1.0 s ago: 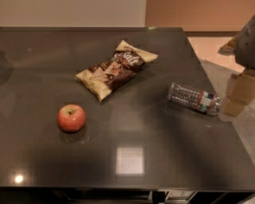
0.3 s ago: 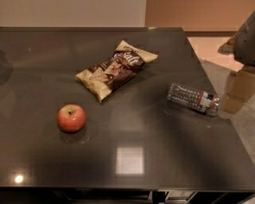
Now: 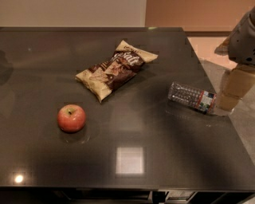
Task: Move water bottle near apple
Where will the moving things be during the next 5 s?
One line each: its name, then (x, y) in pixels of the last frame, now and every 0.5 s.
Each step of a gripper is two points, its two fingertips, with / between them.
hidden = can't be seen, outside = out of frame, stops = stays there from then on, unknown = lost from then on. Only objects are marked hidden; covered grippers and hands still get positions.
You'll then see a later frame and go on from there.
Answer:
clear plastic water bottle: (200, 100) (200, 100) (200, 100) (200, 100) (200, 100) (200, 100) (200, 100) (197, 100) (190, 98) (174, 101) (158, 104)
robot gripper: (221, 114)/(216, 52) (212, 108)/(209, 53) (206, 105)/(205, 55) (204, 107)/(207, 60) (203, 109)/(208, 65) (202, 114)/(208, 74) (202, 119)/(209, 83) (200, 113)/(205, 93) (193, 111)/(198, 90) (178, 113)/(182, 93) (164, 116)/(166, 95)

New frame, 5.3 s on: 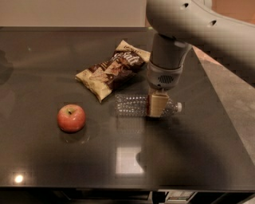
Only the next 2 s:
clear plastic water bottle: (147, 106) (139, 108) (132, 109) (126, 112) (122, 117)
robot gripper: (154, 117)/(155, 96) (147, 119)/(149, 98) (140, 120)/(142, 100) (135, 125)/(136, 99) (135, 137)/(135, 95)

